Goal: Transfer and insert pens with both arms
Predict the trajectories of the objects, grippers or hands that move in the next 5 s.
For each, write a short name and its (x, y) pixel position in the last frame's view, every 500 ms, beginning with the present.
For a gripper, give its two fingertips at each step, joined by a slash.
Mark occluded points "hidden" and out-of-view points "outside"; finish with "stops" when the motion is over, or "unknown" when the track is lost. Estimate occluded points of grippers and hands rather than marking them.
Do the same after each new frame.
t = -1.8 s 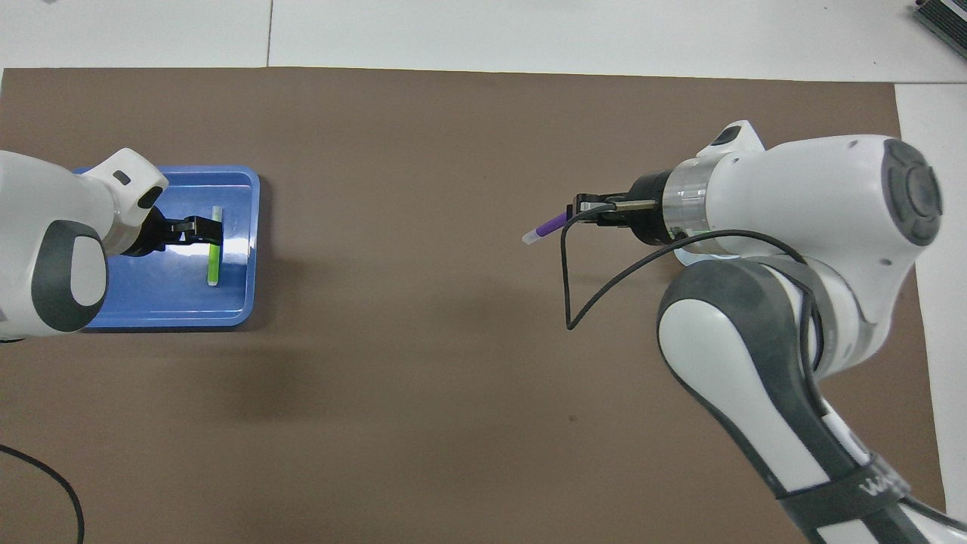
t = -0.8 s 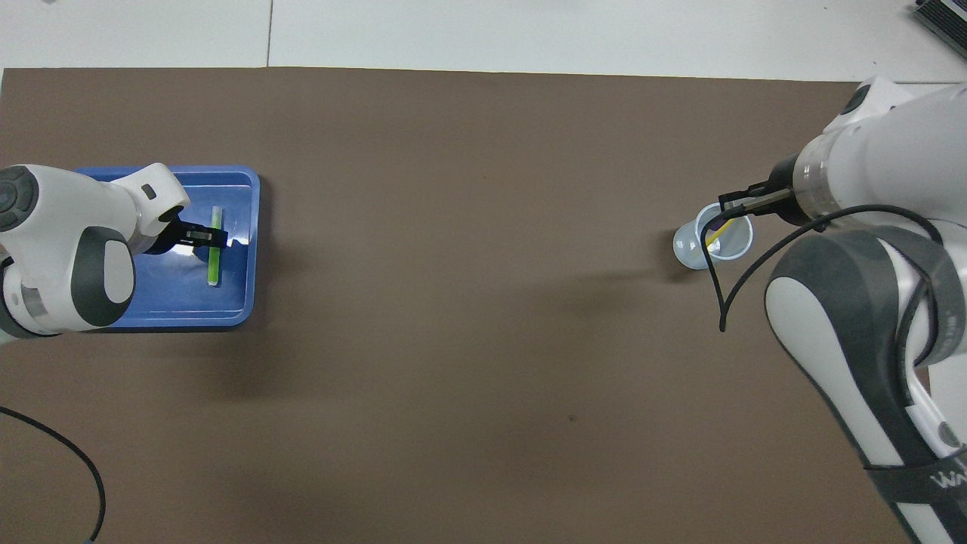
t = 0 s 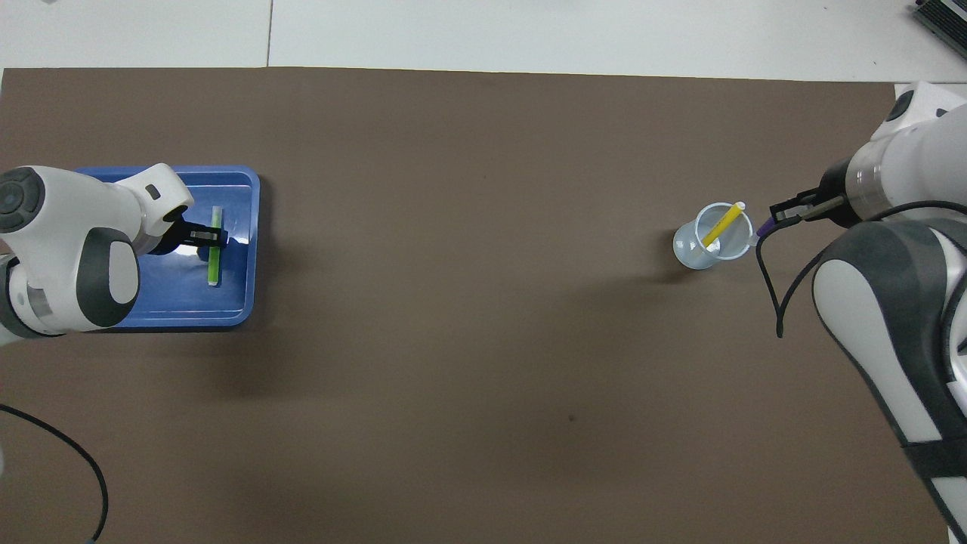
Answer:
purple pen: (771, 224) (766, 225) (756, 220) (746, 221) (736, 227) (726, 228) (725, 228) (725, 228) (725, 228) hidden hidden
green pen: (215, 246) (211, 247) (205, 266) (210, 277) (229, 270) (262, 259) (302, 258) (363, 255) (399, 250) (431, 243) (446, 239)
robot's left gripper: (222, 239)/(196, 236) (216, 240)/(207, 239) (208, 255)/(200, 256) (211, 271)/(203, 276) (232, 261)/(226, 270) (274, 255)/(270, 265) (312, 251)/(310, 261) (363, 249)/(361, 260) (401, 242)/(400, 253) (434, 235)/(434, 247) (443, 233)/(443, 245)
robot's right gripper: (794, 208)/(781, 212) (788, 210)/(776, 214) (781, 203)/(769, 208) (770, 205)/(758, 209) (761, 212)/(749, 216) (790, 204)/(731, 222) (757, 211)/(698, 218) (679, 213)/(622, 199) (617, 209)/(573, 168) (554, 205)/(517, 151) (521, 217)/(485, 172)

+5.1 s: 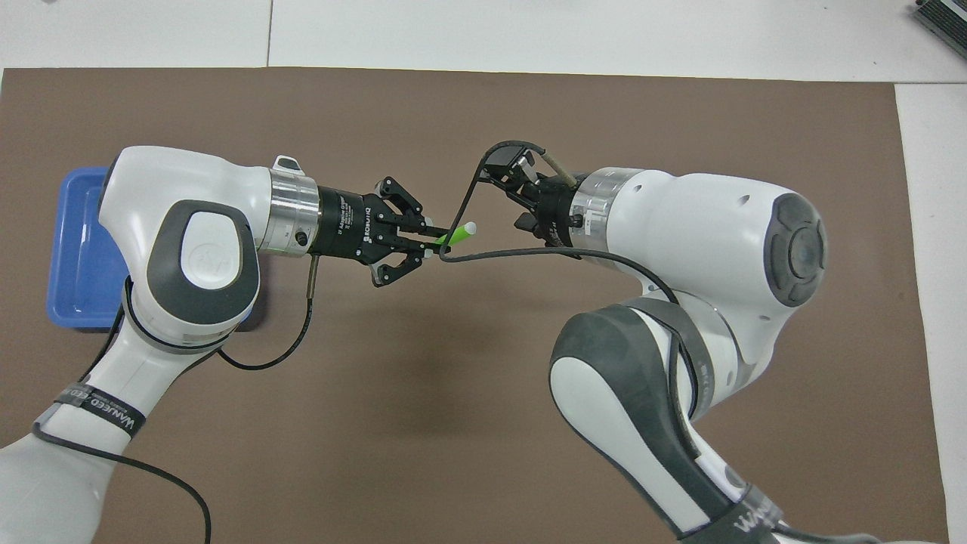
green pen: (447, 239) (453, 239) (455, 237) (456, 237) (456, 236) (458, 233) (462, 230) (477, 233) (537, 233) (650, 225) (703, 224)
robot's left gripper: (445, 234)/(445, 245) (451, 232)/(451, 244) (451, 232)/(451, 244) (454, 230)/(455, 241) (456, 229)/(457, 240) (455, 227)/(456, 239) (453, 213)/(456, 259) (403, 210)/(396, 274) (304, 221)/(269, 273) (247, 223)/(187, 239) (198, 234)/(123, 223)
robot's right gripper: (519, 219)/(482, 174) (497, 226)/(460, 195) (491, 225)/(462, 203) (477, 233)/(451, 214) (474, 230)/(457, 218) (474, 227)/(463, 220) (479, 222)/(468, 215) (493, 226)/(482, 219) (556, 222)/(544, 218) (662, 211)/(650, 213) (718, 205)/(705, 209)

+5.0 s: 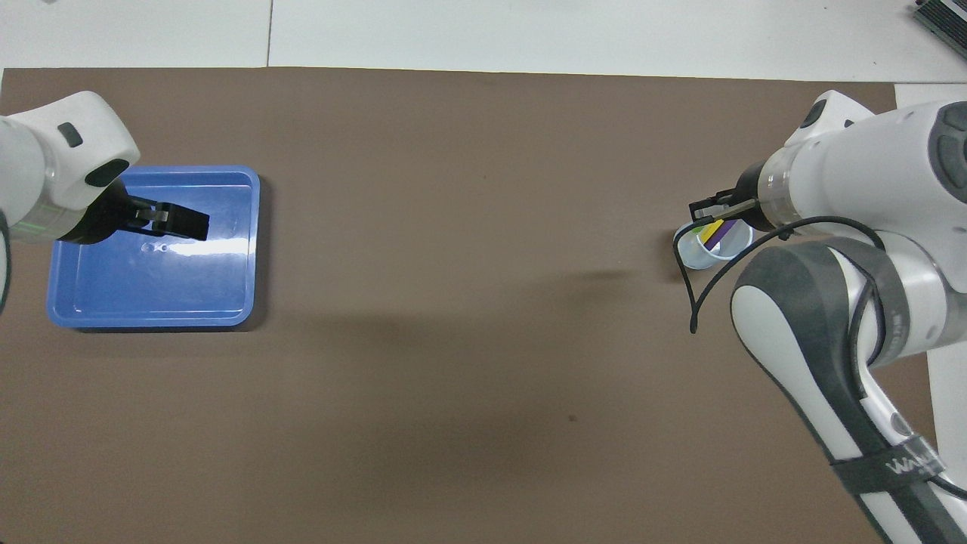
green pen: (701, 224) (758, 219) (755, 230) (744, 225) (728, 224) (709, 225) stops
robot's left gripper: (199, 231)/(125, 221) (141, 266)/(56, 259) (137, 261)/(51, 253) (131, 259)/(42, 251) stops
robot's right gripper: (716, 206)/(703, 209) (770, 204)/(757, 207) (770, 213)/(757, 216) (764, 206)/(751, 210) (753, 204)/(741, 207) (776, 196)/(721, 209) (783, 189)/(722, 203) (802, 203)/(738, 218) (833, 234)/(762, 250) (864, 251)/(786, 268) (862, 267)/(786, 282)

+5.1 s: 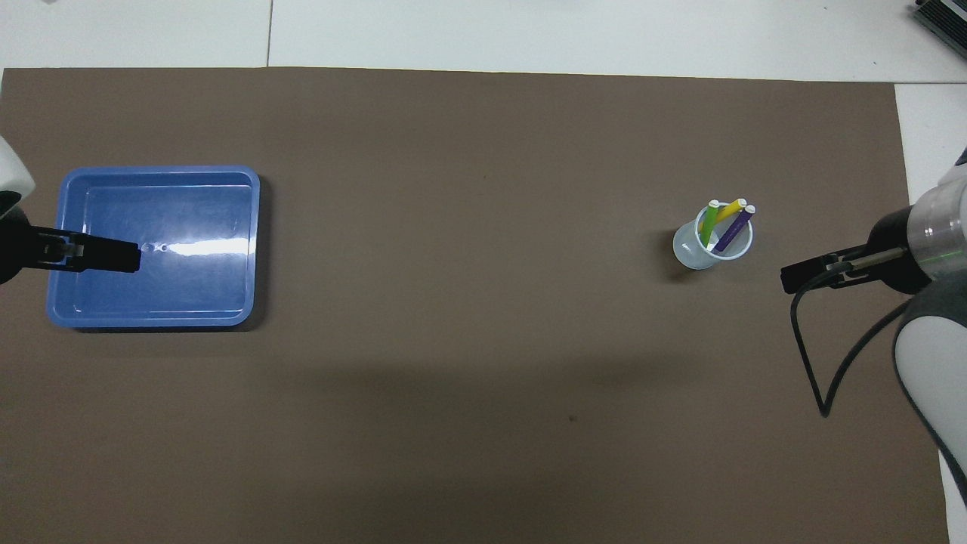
robot's right gripper: (864, 268)/(788, 283) (869, 268)/(791, 283) (911, 274)/(822, 290) (909, 268)/(822, 283) (898, 268)/(814, 282) (876, 256)/(797, 270) (890, 257)/(813, 269) (883, 263)/(807, 276) (895, 264)/(818, 275) (911, 265)/(831, 277) (925, 267)/(842, 280)

